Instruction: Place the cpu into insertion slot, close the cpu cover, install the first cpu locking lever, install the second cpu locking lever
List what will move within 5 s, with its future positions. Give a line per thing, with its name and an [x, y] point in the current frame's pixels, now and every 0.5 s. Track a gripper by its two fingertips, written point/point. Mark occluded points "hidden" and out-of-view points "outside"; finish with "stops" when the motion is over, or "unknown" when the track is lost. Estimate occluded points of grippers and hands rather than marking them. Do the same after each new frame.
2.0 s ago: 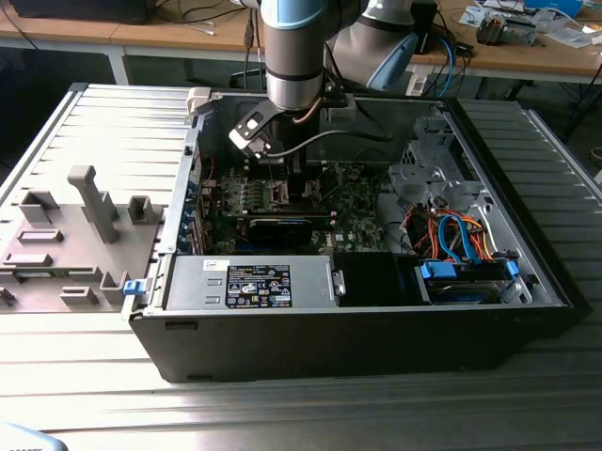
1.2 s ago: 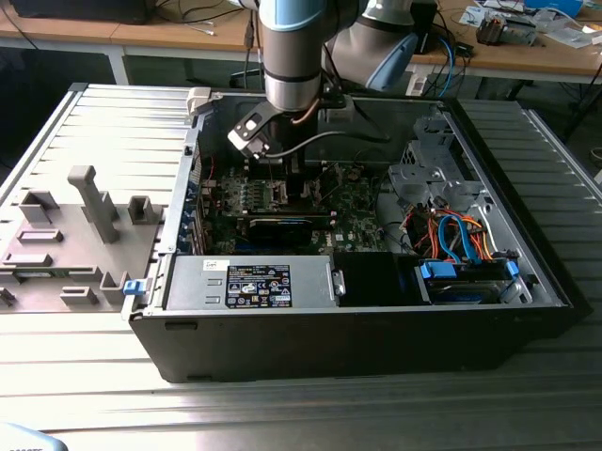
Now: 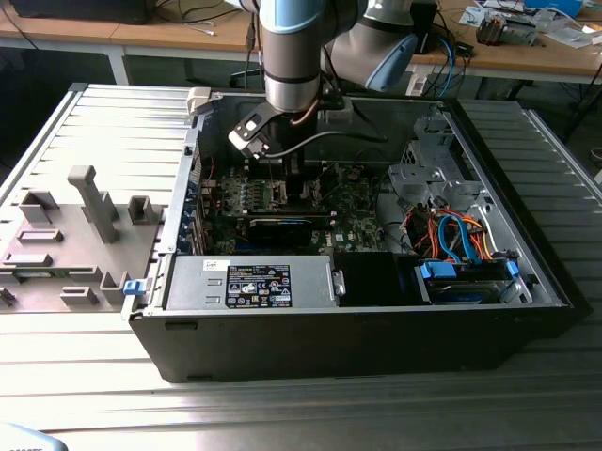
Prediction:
gripper: [293, 203]/[292, 186] [293, 204]/[292, 187] [293, 205]/[292, 188] [293, 205]/[292, 189] [293, 206]/[292, 187] [293, 205]/[291, 186] [293, 205]/[291, 186] [293, 207]/[292, 187] [293, 205]/[292, 186] [294, 200]/[293, 182] [295, 185]/[295, 185]

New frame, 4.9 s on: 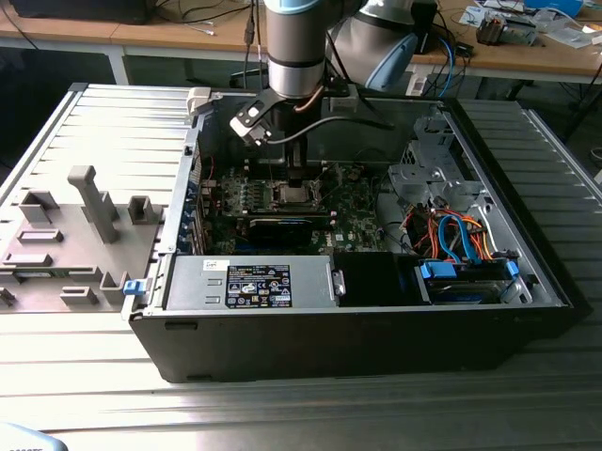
gripper: [295, 186]/[295, 185] [295, 182]/[295, 182] [293, 182]/[293, 182] [292, 181]/[292, 180] [294, 174]/[294, 174] [295, 167]/[295, 167] [295, 163]/[295, 163] stops

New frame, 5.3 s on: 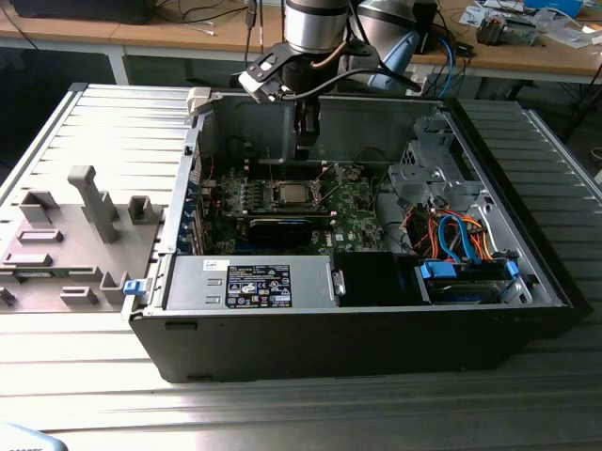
gripper: [301, 159]/[301, 159] [303, 159]/[303, 159] [304, 159]/[304, 159] [307, 160]/[307, 159] [308, 160]/[308, 159] [310, 160]/[310, 159] [311, 160]/[311, 159] [313, 160]/[313, 160] stops

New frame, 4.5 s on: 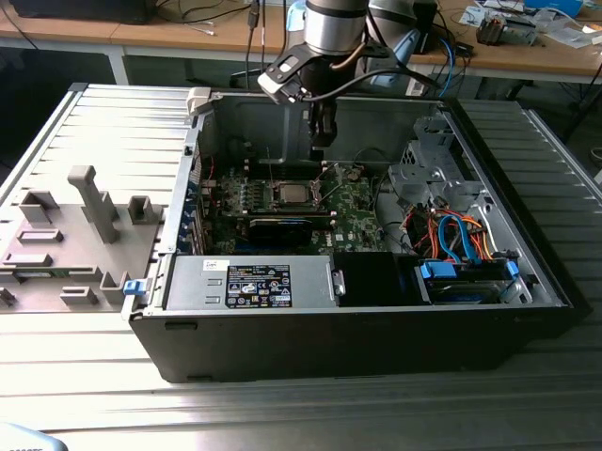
gripper: [316, 160]/[315, 160] [317, 160]/[317, 160] [318, 160]/[318, 160] [319, 160]/[319, 160] [320, 160]/[320, 160] [322, 160]/[322, 160] [323, 161]/[323, 160] [325, 161]/[325, 160] stops

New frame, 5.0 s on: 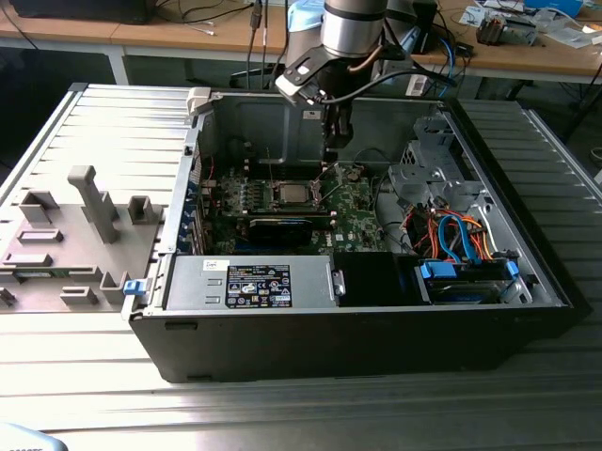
gripper: [329, 161]/[329, 161] [330, 161]/[330, 161] [332, 161]/[332, 161] [333, 161]/[333, 161] [335, 162]/[334, 161] [336, 162]/[336, 162] [340, 162]/[340, 162] [342, 162]/[342, 162] [344, 162]/[344, 162] stops

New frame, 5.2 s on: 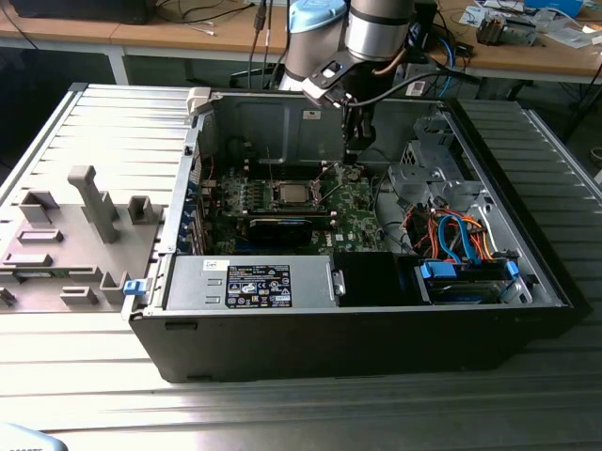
gripper: [349, 163]/[349, 162] [350, 163]/[350, 163] [351, 166]/[351, 165] [353, 168]/[353, 168] [353, 173]/[353, 172] [352, 175]/[352, 175] [350, 175]/[350, 175] [346, 175]/[346, 175] [344, 175]/[344, 175] stops

